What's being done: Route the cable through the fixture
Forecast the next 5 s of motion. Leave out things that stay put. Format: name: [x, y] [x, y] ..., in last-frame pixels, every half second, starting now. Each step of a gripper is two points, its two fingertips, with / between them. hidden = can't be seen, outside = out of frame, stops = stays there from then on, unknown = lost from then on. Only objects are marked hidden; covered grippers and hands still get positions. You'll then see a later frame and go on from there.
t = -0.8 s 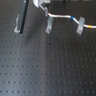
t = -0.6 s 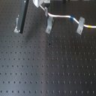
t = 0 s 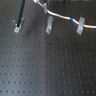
white cable with colored bands: [65, 18] [64, 20] [65, 20] [62, 20] [62, 20] [62, 20] [62, 20] [61, 20] [61, 20] [61, 21] [61, 21]
robot gripper: [46, 13]/[47, 12] [45, 14]/[46, 13] [45, 16]/[47, 15] [44, 17]/[46, 17] [44, 18]/[46, 18] [44, 18]/[46, 18] [45, 20]/[46, 19] [46, 21]/[47, 20] [46, 20]/[48, 20] [46, 19]/[48, 19] [47, 19]/[48, 19]

